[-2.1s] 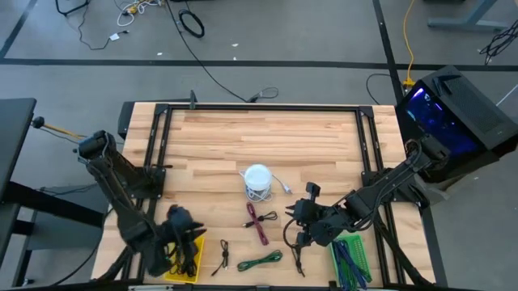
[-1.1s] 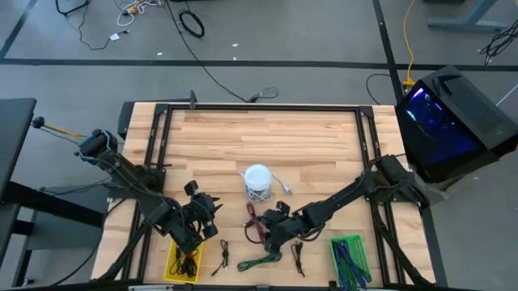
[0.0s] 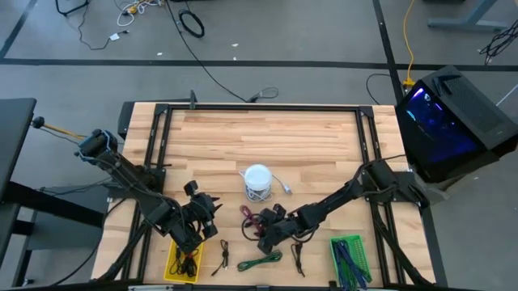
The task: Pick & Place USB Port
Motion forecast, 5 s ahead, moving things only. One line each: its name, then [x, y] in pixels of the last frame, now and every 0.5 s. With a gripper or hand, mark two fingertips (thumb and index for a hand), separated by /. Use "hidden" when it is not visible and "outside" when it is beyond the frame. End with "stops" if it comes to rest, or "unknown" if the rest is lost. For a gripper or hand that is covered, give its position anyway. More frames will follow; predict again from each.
maroon cable bundle: [254, 221] [252, 224] [296, 223] hidden hidden hidden hidden hidden [364, 265] stops
robot's left gripper: [220, 198]/[223, 204] [220, 199]/[223, 204] [222, 200]/[224, 205] [222, 201]/[224, 206] [221, 212]/[223, 218] [220, 216]/[222, 221] stops
robot's right gripper: [255, 233]/[259, 224] [257, 230]/[257, 229] [291, 226]/[291, 225] [353, 253]/[354, 252] [378, 267]/[379, 267] [368, 268]/[369, 268] [366, 268]/[367, 267] [359, 265]/[369, 260] [324, 260]/[332, 255] [301, 267]/[309, 261] [298, 267]/[304, 261]

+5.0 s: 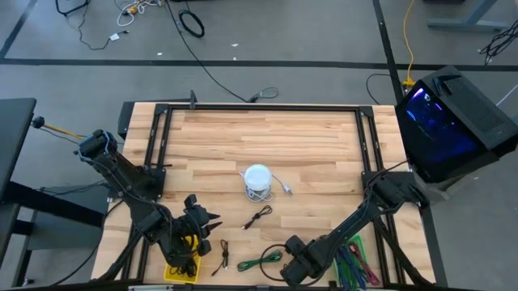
short black cable bundle: hidden [282, 235] [272, 238] [261, 242] [258, 239] [251, 236] [243, 236] [230, 237] [196, 247] [182, 253] [182, 254]
robot's left gripper: [220, 217]/[222, 222] [223, 215]/[226, 221] [242, 230]/[243, 237] [250, 244]/[248, 252] [258, 237]/[256, 245] [262, 237]/[261, 240] [262, 238]/[262, 239] [235, 249]/[235, 250] [189, 259]/[189, 260] [184, 256]/[184, 257] [181, 255]/[183, 260]
robot's right gripper: [298, 267]/[304, 261] [298, 258]/[298, 258] [261, 249]/[261, 248] [259, 254]/[259, 253] [257, 252]/[257, 251] [250, 246]/[250, 245] [254, 259]/[255, 250] [271, 265]/[272, 254] [271, 260]/[273, 250] stops

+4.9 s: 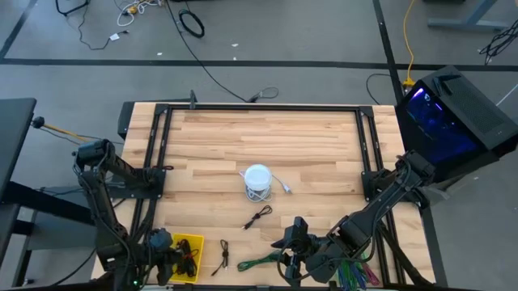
thin black cable bundle: [222, 256] [222, 256] [222, 256] [222, 256] [222, 256] [222, 256] [222, 256] [222, 256] [218, 253] [214, 253] [183, 256]
robot's left gripper: [182, 256]/[183, 259] [187, 248]/[189, 254] [210, 246]/[212, 252] [220, 256]/[223, 260] [222, 254]/[225, 259] [225, 252]/[229, 257] [226, 242]/[229, 246] [229, 242]/[232, 247] [230, 246]/[230, 247] [233, 255]/[233, 255] [192, 247]/[192, 247]

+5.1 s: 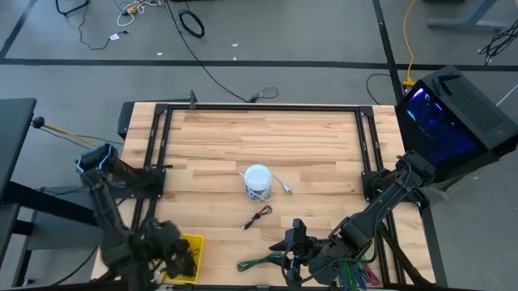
thin black cable bundle: [176, 256] [179, 247] [181, 246] stops
looped black cable bundle: [258, 216] [258, 216] [258, 216] [258, 216] [258, 216] [258, 216] [258, 216] [258, 216] [258, 216] [259, 215] [232, 227]
robot's left gripper: [184, 242]/[184, 242] [178, 234]/[178, 234] [183, 233]/[185, 235] [187, 218]/[189, 221] [232, 199]/[234, 203] [244, 212]/[245, 218] [250, 203]/[254, 214] [249, 211]/[253, 220] [248, 213]/[252, 223] [248, 219]/[248, 220] [236, 232]/[236, 234]
robot's right gripper: [268, 260]/[270, 250] [267, 260]/[269, 250] [267, 260]/[269, 250] [267, 260]/[269, 249] [267, 258]/[269, 247] [269, 250]/[271, 239] [272, 244]/[274, 234] stops

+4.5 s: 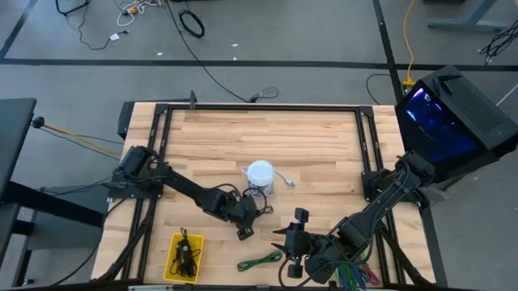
looped black cable bundle: [259, 215] [232, 227] [205, 239] [189, 247] [188, 249] [187, 250] [187, 252] hidden hidden hidden hidden
green cable bundle: [260, 260] [260, 260] [260, 260] [260, 260] [260, 260] [260, 260] [260, 260] [260, 261] [260, 261] [261, 254] [273, 240]
robot's left gripper: [248, 219]/[248, 220] [236, 232]/[236, 234] [187, 248]/[189, 249] [180, 262]/[182, 263] [179, 264]/[182, 266] [174, 260]/[180, 265] [184, 252]/[188, 257] [213, 231]/[215, 238] [220, 222]/[221, 228] stops
robot's right gripper: [272, 243]/[274, 233] [273, 242]/[274, 232] [273, 240]/[275, 229] [273, 240]/[275, 229] [273, 239]/[275, 229] [273, 239]/[275, 229] [273, 240]/[275, 230] [271, 250]/[272, 240] [266, 258]/[266, 249] [268, 258]/[268, 254] [271, 241]/[271, 241]

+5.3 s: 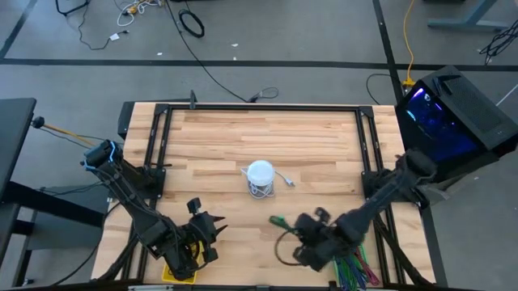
green cable bundle: [289, 228] [342, 246] [351, 252] [354, 259] stops
hand on the left: outside outside outside outside outside outside [496, 137]/[486, 133] [408, 84]/[403, 86] [324, 52]/[320, 58] [265, 19]/[265, 24] outside
hand on the right: outside outside outside outside outside outside outside [481, 129]/[477, 135] [423, 87]/[424, 92] outside outside
robot's left gripper: [225, 218]/[227, 224] [228, 222]/[231, 229] [228, 228]/[230, 235] [231, 228]/[233, 235] [231, 230]/[233, 236] [231, 230]/[233, 237] [231, 230]/[233, 236] [233, 225]/[235, 232] [239, 209]/[241, 216] [250, 179]/[252, 186] [229, 165]/[230, 172]
robot's right gripper: [293, 234]/[293, 234] [346, 249]/[347, 249] [359, 255]/[359, 255] [365, 272]/[365, 272] [372, 267]/[372, 267] [369, 266]/[369, 266] [363, 266]/[371, 261] [321, 231]/[326, 225] [291, 207]/[295, 198] [276, 185]/[278, 177] [312, 166]/[313, 159]

